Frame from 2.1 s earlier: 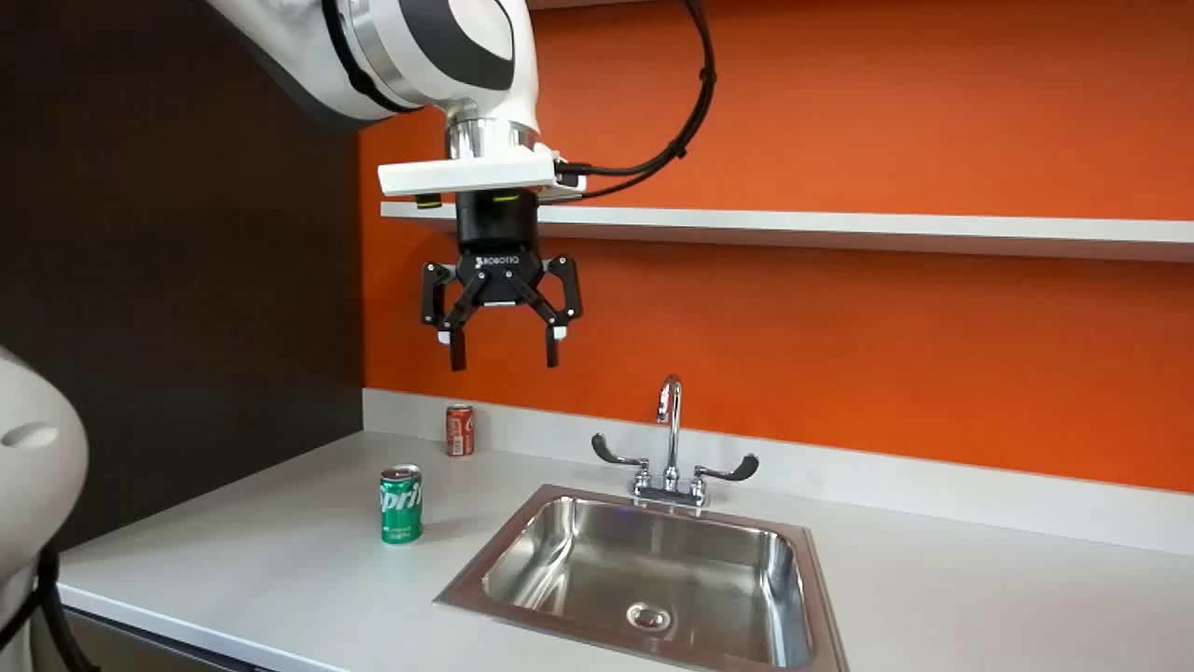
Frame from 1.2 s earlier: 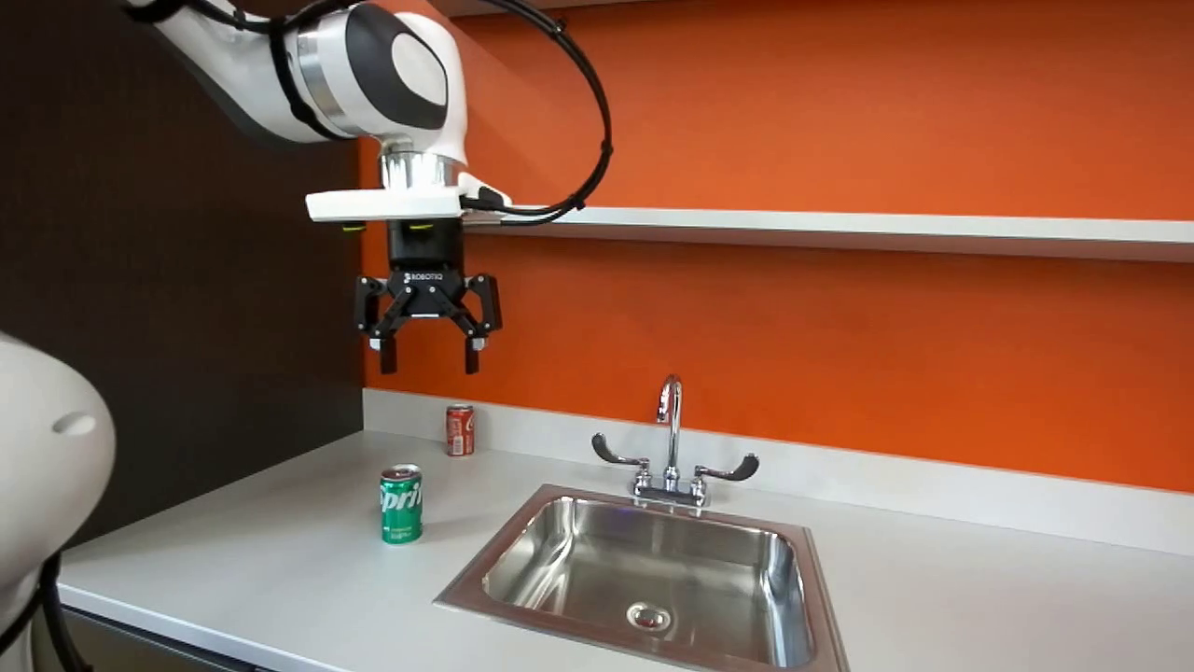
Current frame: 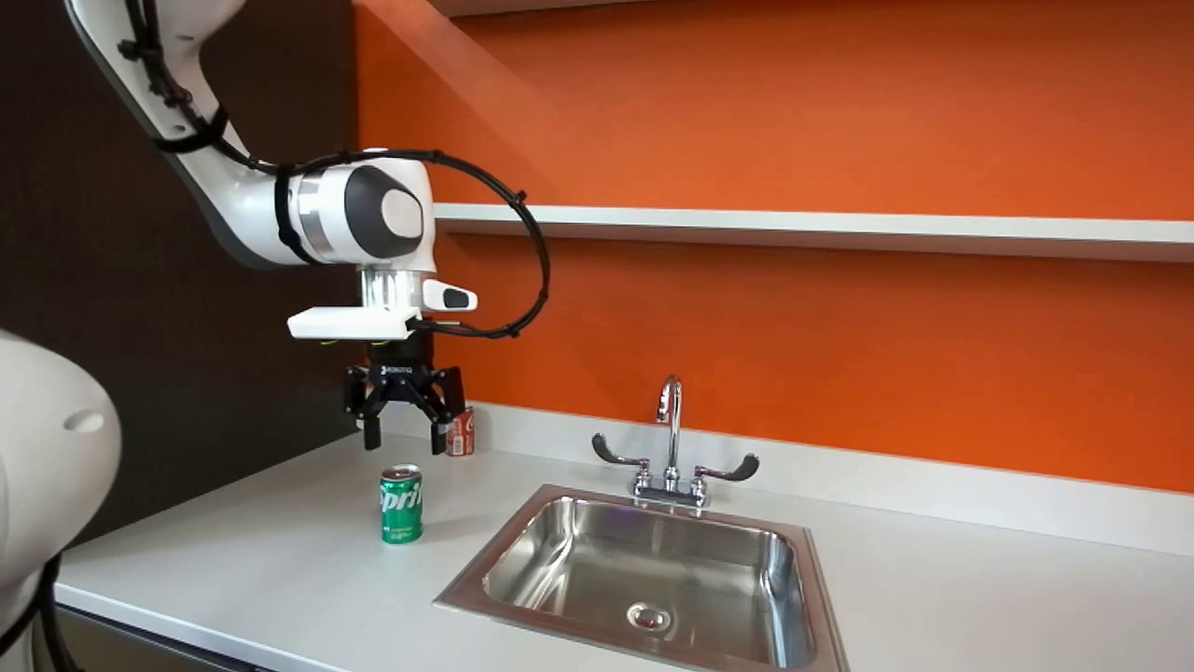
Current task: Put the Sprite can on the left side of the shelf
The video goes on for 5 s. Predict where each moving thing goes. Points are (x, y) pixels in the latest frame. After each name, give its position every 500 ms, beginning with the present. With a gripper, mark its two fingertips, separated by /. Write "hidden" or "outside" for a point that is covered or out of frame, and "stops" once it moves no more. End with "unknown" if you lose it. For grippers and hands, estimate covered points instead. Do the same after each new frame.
gripper: (440, 451)/(377, 448) (412, 479)/(348, 475) (394, 506)/(329, 502) (388, 520)/(322, 516) (393, 521)/(329, 517) (401, 514)/(340, 509) (410, 510)/(352, 504) (421, 501)/(366, 494) (426, 498)/(372, 491) stops

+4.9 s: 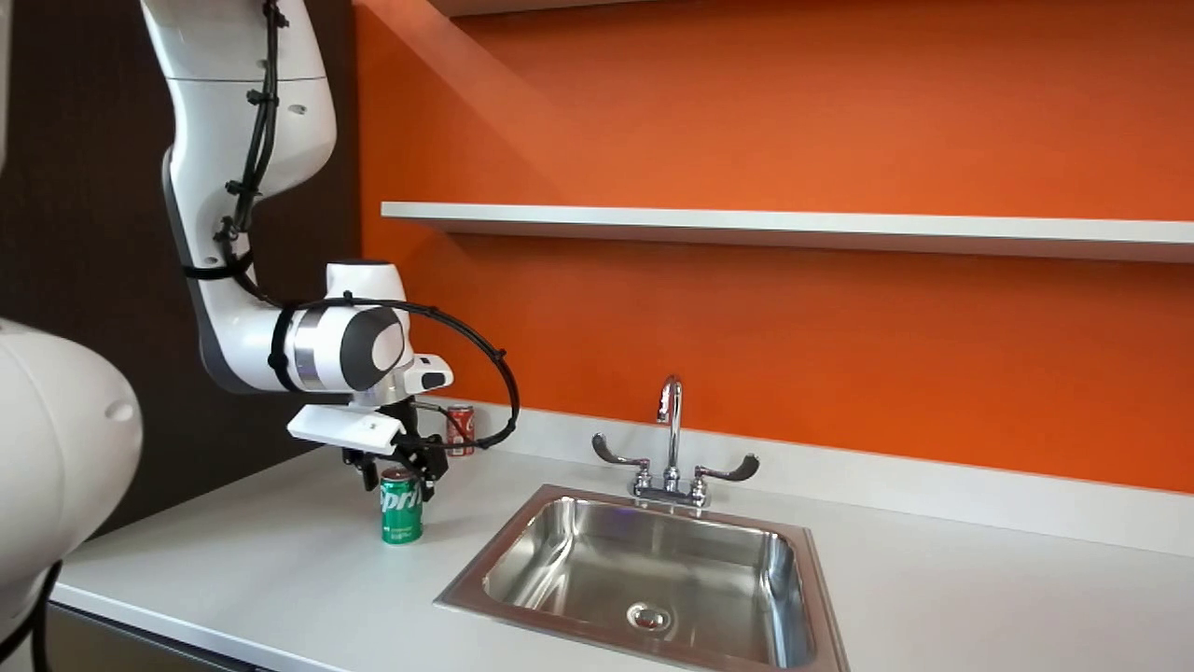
green Sprite can: (401, 504) (400, 502) (409, 502) (407, 473) (405, 444) (399, 384) (407, 301) (407, 206) (421, 159) (435, 125) (456, 132)
gripper: (427, 495)/(373, 488) (417, 497)/(381, 493) (427, 495)/(392, 490) (434, 469)/(399, 466) (425, 437)/(388, 435) (415, 382)/(377, 381) (428, 291)/(390, 291) (427, 193)/(388, 196) (443, 113)/(404, 118) (455, 102)/(418, 108) (473, 118)/(440, 125)

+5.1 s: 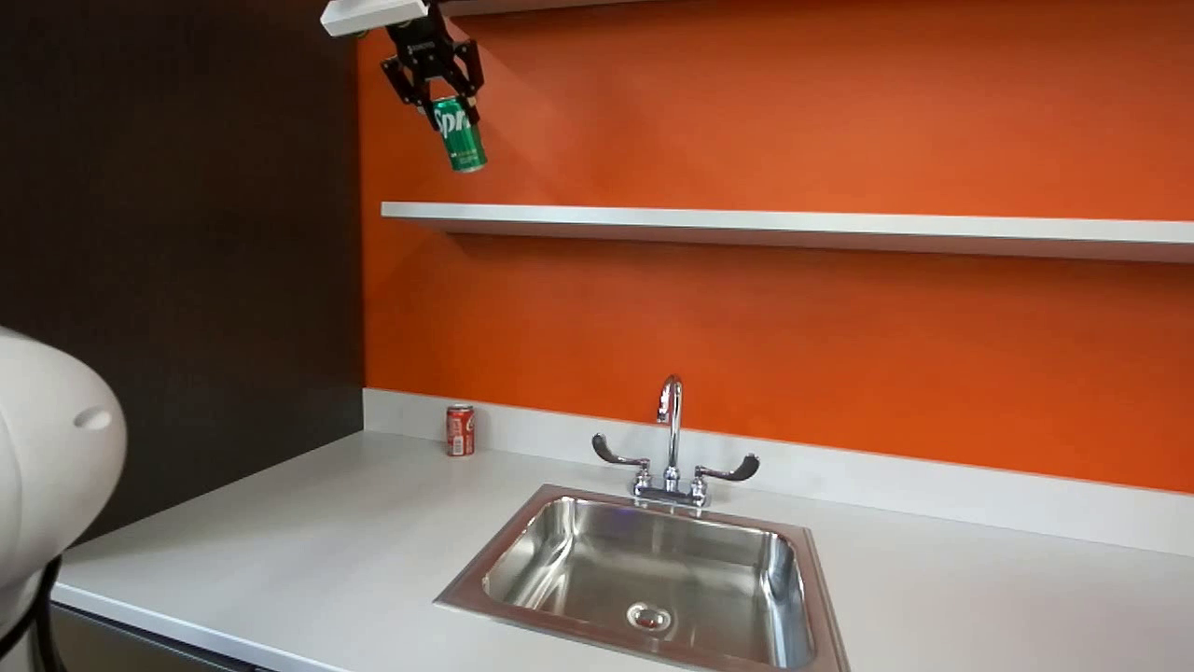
green Sprite can: (459, 134) (475, 150) (486, 153) (486, 162) (487, 171) (494, 175) (509, 179) stops
gripper: (476, 121)/(443, 128) (492, 139)/(460, 145) (502, 142)/(471, 149) (501, 153)/(471, 159) (503, 161)/(473, 166) (510, 165)/(481, 170) (523, 163)/(486, 171) (530, 160)/(488, 169) (528, 155)/(485, 163) (523, 144)/(480, 154) (510, 135)/(465, 146)

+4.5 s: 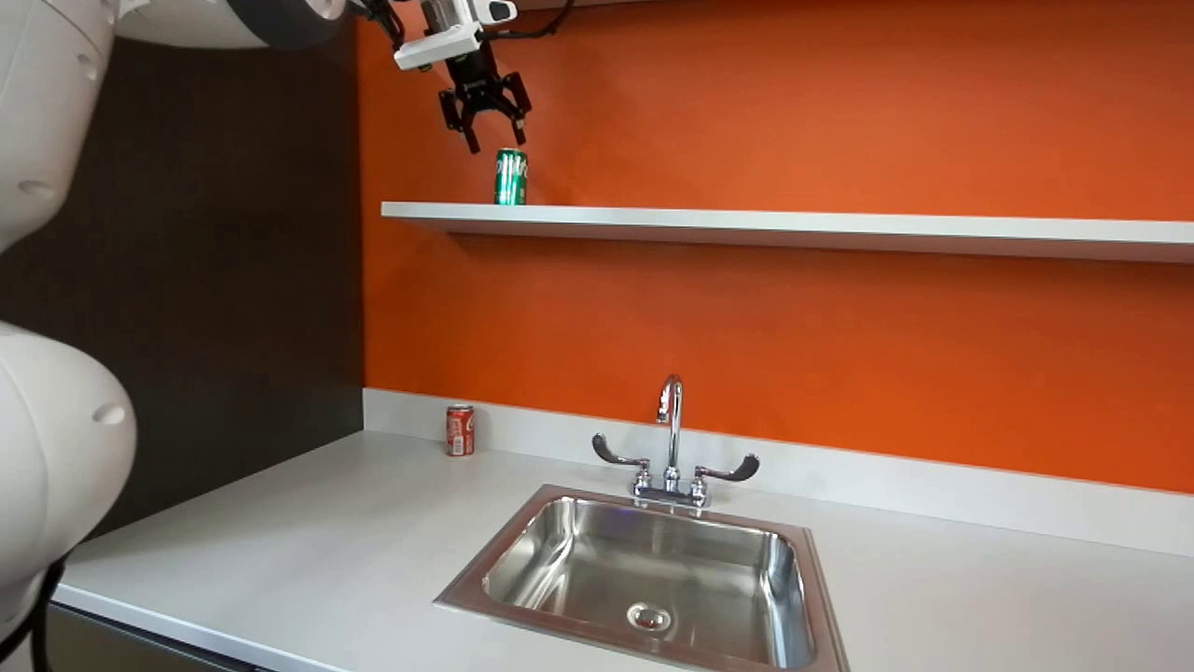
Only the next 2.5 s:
gripper: (523, 143)/(479, 153) (509, 135)/(463, 146) (482, 146)/(430, 156) (455, 195)/(397, 205) (450, 276)/(388, 283) (445, 333)/(381, 339)

